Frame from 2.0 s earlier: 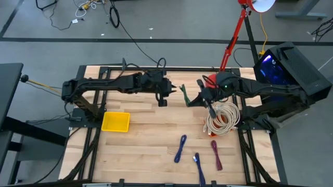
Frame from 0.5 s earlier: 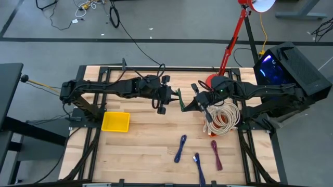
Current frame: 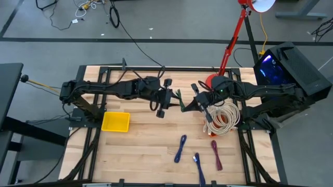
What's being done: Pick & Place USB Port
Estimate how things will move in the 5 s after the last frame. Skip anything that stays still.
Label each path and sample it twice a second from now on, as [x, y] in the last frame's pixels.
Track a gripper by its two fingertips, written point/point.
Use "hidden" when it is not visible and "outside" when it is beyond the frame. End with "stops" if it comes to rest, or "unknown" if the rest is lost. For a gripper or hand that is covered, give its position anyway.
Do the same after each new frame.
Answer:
green USB cable: [181, 100] [181, 100] [178, 102] hidden hidden hidden [113, 119] [112, 121] [114, 120] stops
robot's left gripper: [181, 100]/[180, 105] [184, 101]/[182, 107] [183, 101]/[183, 101] [175, 94]/[175, 94] [140, 99]/[140, 100] [124, 108]/[124, 108] [123, 118]/[123, 118] [122, 122]/[122, 122] [124, 118]/[124, 118] [122, 115]/[123, 118] [123, 115]/[124, 118]
robot's right gripper: [184, 110]/[184, 110] [184, 110]/[184, 110] [183, 108]/[183, 108] [187, 104]/[186, 100] [198, 98]/[197, 93] stops

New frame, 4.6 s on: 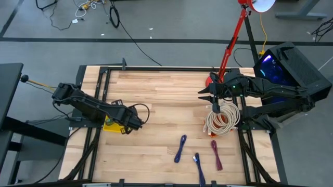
robot's left gripper: [122, 114]/[123, 118] [122, 114]/[123, 117] [119, 116]/[120, 118] [120, 116]/[121, 119] [130, 112]/[132, 115] [153, 119]/[154, 123] [153, 121]/[154, 124] [153, 125]/[154, 129] [153, 127]/[154, 130] [154, 127]/[155, 131] [154, 131]/[155, 134]
robot's right gripper: [198, 98]/[198, 93] [199, 98]/[199, 94] [199, 99]/[199, 95] [198, 98]/[198, 94] [197, 102]/[197, 98] [200, 135]/[198, 131] [208, 156]/[206, 152] [210, 160]/[210, 156] [219, 159]/[219, 157] [221, 165]/[221, 163] [220, 165]/[220, 162]

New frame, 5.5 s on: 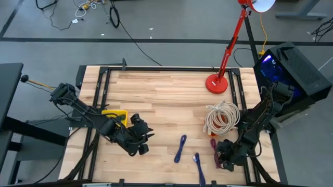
maroon USB cable: [215, 153] [214, 153] [214, 154] [217, 157] [219, 158] [219, 158] [219, 158] [219, 158] [219, 157] [218, 156] [208, 150]
robot's right gripper: [219, 163]/[219, 160] [218, 160]/[218, 157] [214, 162]/[214, 159] [218, 165]/[218, 164] [223, 165]/[223, 165] [225, 169]/[225, 167] [222, 164]/[224, 159] [218, 161]/[221, 156] [219, 156]/[220, 155] [219, 157]/[219, 157] [209, 144]/[209, 144]

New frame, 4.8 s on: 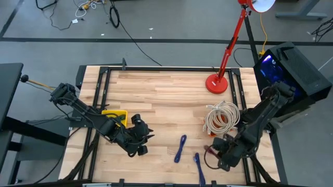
maroon USB cable: [215, 155] [197, 143] [186, 135] [185, 135] [183, 135] [170, 128] [153, 119] [137, 110] [124, 113] [112, 118] [105, 122]
robot's left gripper: [154, 131]/[154, 135] [164, 130]/[165, 134] [174, 127]/[174, 132] [183, 130]/[182, 135] [183, 131]/[183, 136] [184, 130]/[184, 131] [182, 123]/[182, 123] [145, 107]/[145, 107] [124, 109]/[124, 109] [115, 114]/[115, 114] [107, 118]/[107, 118]
robot's right gripper: [217, 157]/[217, 157] [197, 131]/[197, 131] [186, 135]/[186, 134] [184, 133]/[184, 133] [183, 133]/[183, 133] [183, 132]/[183, 132] [183, 135]/[183, 129] [189, 138]/[190, 132] [191, 138]/[191, 135] [192, 140]/[192, 137] [193, 140]/[193, 138]

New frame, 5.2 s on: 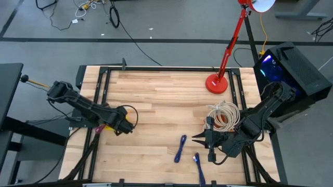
robot's left gripper: [112, 119]/[112, 119] [113, 117]/[115, 119] [130, 121]/[132, 123] [160, 139]/[161, 141] [175, 145]/[175, 148] [173, 142]/[174, 145] [172, 143]/[173, 145] stops
robot's right gripper: [193, 140]/[193, 138] [193, 140]/[193, 138] [194, 139]/[194, 137] [196, 137]/[196, 135] [198, 151]/[198, 149] [205, 168]/[204, 166] outside outside [200, 178]/[200, 175] [200, 174]/[200, 171] [201, 173]/[201, 171]

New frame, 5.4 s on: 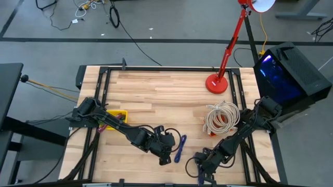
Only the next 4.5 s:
robot's right gripper: [201, 173]/[201, 170] [200, 174]/[200, 171] [202, 175]/[202, 172] [202, 176]/[202, 173] [201, 175]/[201, 172] [197, 176]/[197, 173] [196, 175]/[196, 171] [190, 169]/[189, 166] [195, 178]/[194, 177] [192, 174]/[192, 173]

